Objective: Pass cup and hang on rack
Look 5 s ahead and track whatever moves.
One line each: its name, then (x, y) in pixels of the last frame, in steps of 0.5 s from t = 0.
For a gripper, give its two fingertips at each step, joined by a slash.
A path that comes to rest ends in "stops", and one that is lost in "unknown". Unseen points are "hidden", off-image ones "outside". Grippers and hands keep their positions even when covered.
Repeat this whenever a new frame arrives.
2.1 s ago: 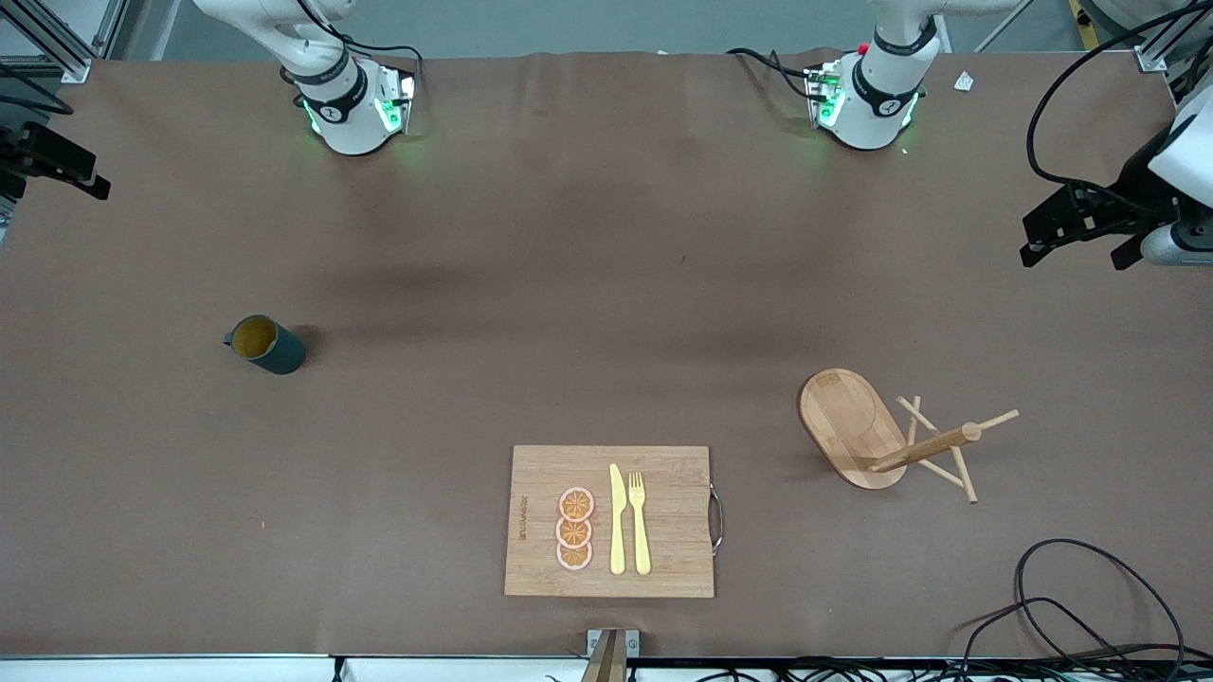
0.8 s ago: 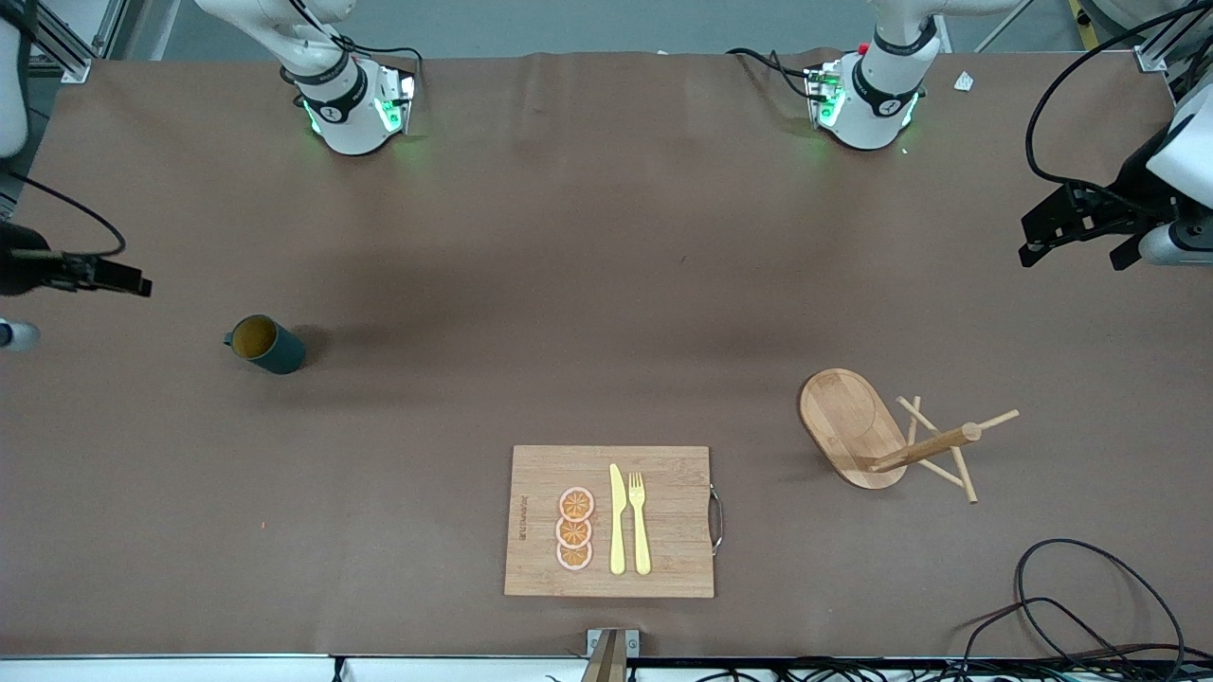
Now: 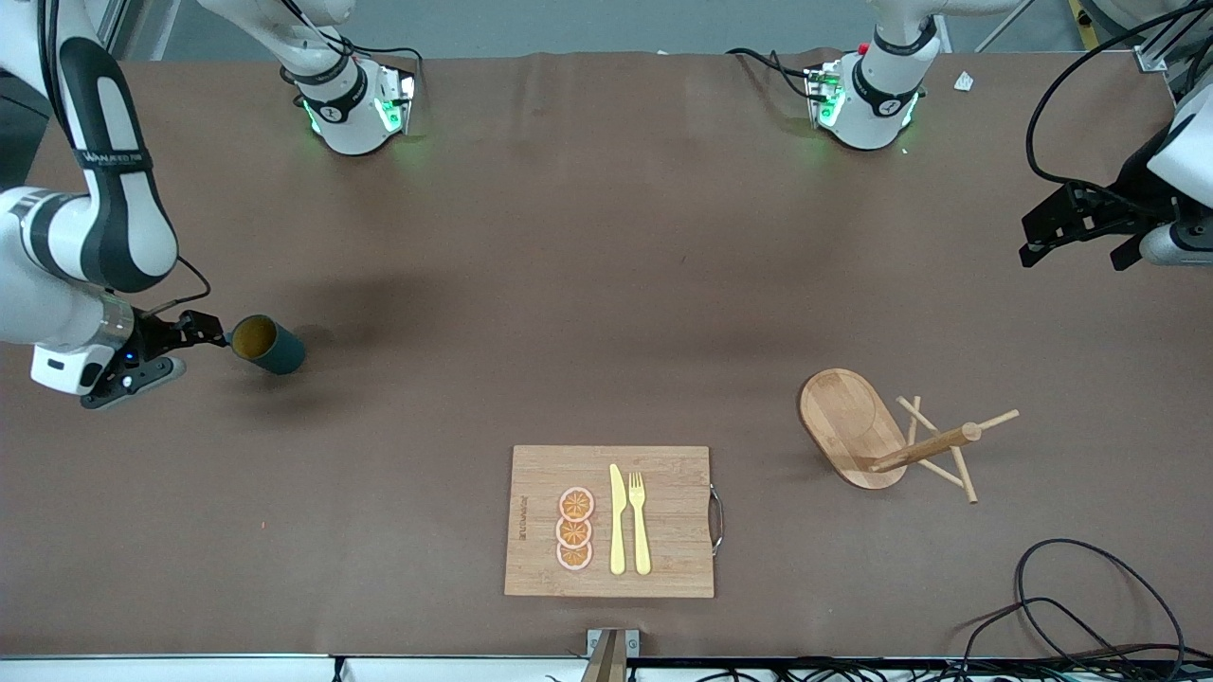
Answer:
dark teal cup with yellow interior: (267, 345) (267, 345) (271, 345) (319, 335) (446, 320) (552, 315) (584, 319) (616, 323) (635, 326) stops
robot's left gripper: (1026, 261)/(1111, 264) (1027, 262)/(1111, 264) (1026, 262)/(1111, 264) (1025, 262)/(1110, 264) (1025, 262)/(1109, 264) (1025, 262)/(1109, 264) (1026, 262)/(1110, 264) (1029, 262)/(1114, 265) (1024, 265)/(1107, 268) (1006, 265)/(1086, 267) (902, 254)/(969, 230)
robot's right gripper: (166, 365)/(218, 341) (204, 363)/(249, 340) (234, 355)/(249, 345) (268, 342)/(270, 342) (419, 315)/(421, 314) (543, 310)/(545, 311) (595, 316)/(597, 316) (612, 321)/(614, 321) (608, 320)/(621, 321) (588, 305)/(639, 311) (444, 341)/(503, 352)

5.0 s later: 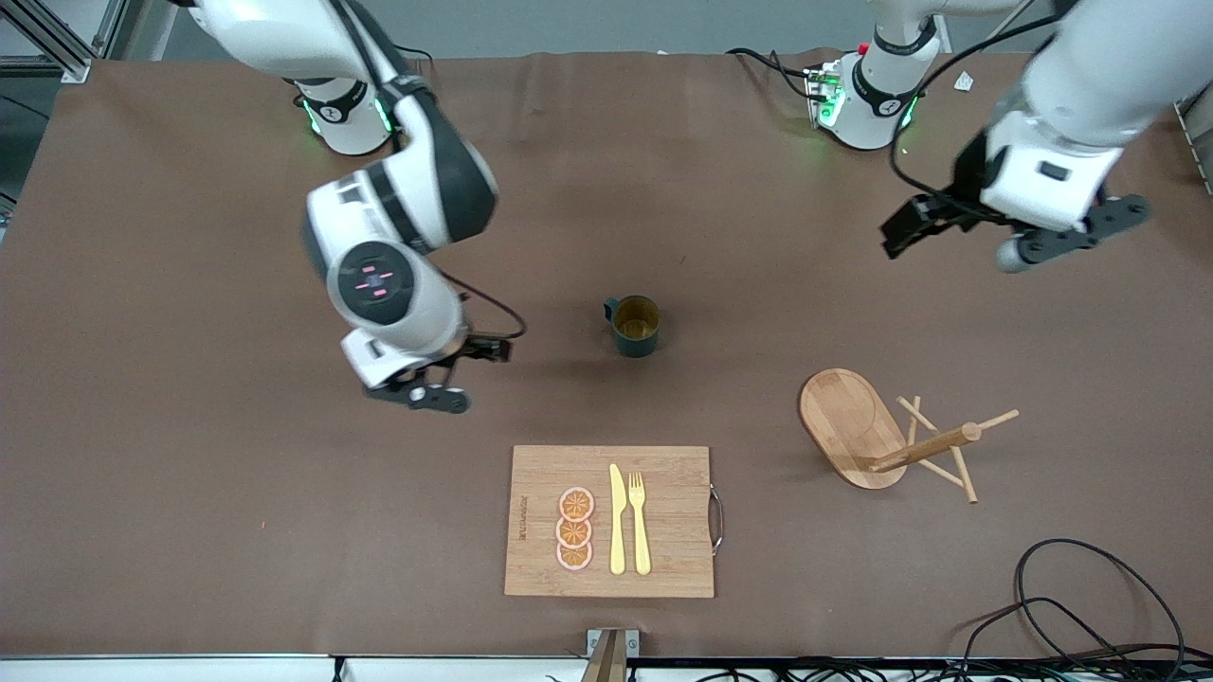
dark teal cup with yellow interior: (635, 326) (635, 326) (635, 326) (635, 326) (635, 326) (635, 326) (634, 329) (632, 334) (637, 336) (647, 338) (659, 342)
robot's left gripper: (897, 253)/(964, 229) (767, 264)/(825, 226) (651, 274)/(699, 234) (592, 312)/(632, 277) (581, 322)/(618, 291) (592, 331)/(627, 300) (600, 334)/(626, 313) (613, 331)/(621, 324) (609, 336)/(617, 329) (604, 331)/(612, 322) (615, 324)/(622, 313)
robot's right gripper: (438, 342)/(498, 353) (238, 363)/(304, 361) (120, 340)/(188, 337) (66, 333)/(139, 330) (66, 328)/(139, 325) (63, 301)/(136, 300) (30, 237)/(108, 236) (19, 209)/(99, 207) (20, 210)/(101, 207) (13, 211)/(95, 208) (4, 200)/(88, 199)

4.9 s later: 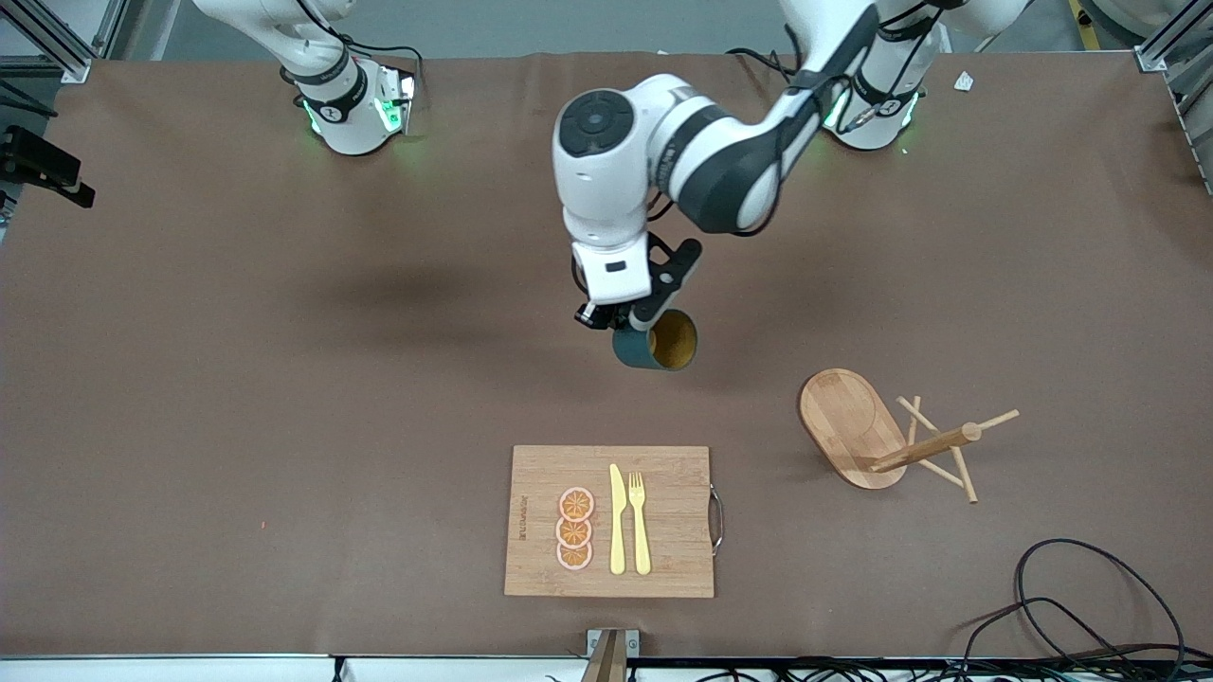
dark teal cup with yellow interior: (654, 339) (677, 351) (704, 358) (784, 360) (845, 360) (876, 369) (904, 378) (919, 386) (901, 408) stops
robot's left gripper: (611, 325)/(619, 315) (633, 328)/(640, 316) (671, 335)/(677, 321) (767, 336)/(772, 323) (841, 332)/(845, 321) (882, 336)/(885, 327) (907, 345)/(909, 337) (926, 353)/(926, 346) (933, 365)/(931, 342) (976, 372)/(974, 333) (982, 335)/(1017, 306)

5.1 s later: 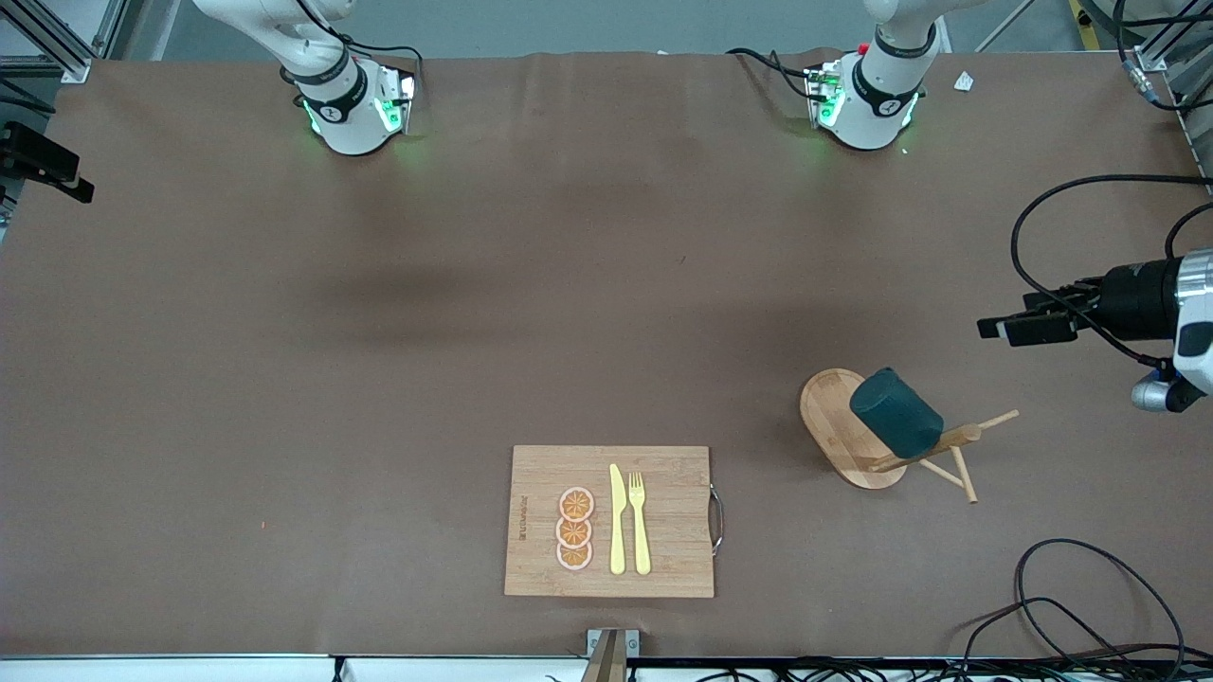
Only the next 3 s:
robot's left gripper: (983, 329)/(1024, 304) (1051, 298)/(1121, 288) (1014, 268)/(1093, 262) (1015, 276)/(1096, 275) (1025, 283)/(1107, 280) (1033, 255)/(1117, 252) (1028, 257)/(1113, 256)

